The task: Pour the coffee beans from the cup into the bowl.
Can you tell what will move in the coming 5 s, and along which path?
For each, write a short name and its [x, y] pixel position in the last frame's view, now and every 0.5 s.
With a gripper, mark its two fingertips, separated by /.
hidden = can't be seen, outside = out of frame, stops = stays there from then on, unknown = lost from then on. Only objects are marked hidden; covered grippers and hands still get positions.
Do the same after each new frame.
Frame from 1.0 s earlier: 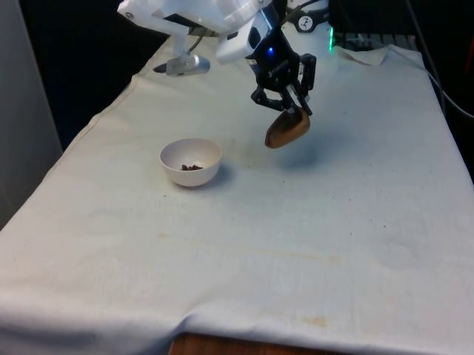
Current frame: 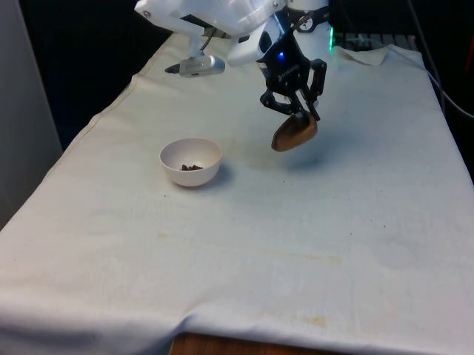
brown wooden cup: [295, 132] [290, 135] [286, 138] [280, 141] [273, 144] [269, 146] [265, 150] [263, 159] [262, 165] [263, 169] [264, 170]
black two-finger gripper: [307, 124]/[318, 120] [303, 128]/[314, 125] [298, 132]/[310, 129] [292, 137]/[305, 134] [286, 142]/[298, 140] [283, 145]/[295, 144] [280, 150]/[291, 150] [277, 159]/[287, 159] [273, 163]/[292, 162] [267, 164]/[301, 161] [263, 155]/[309, 148]

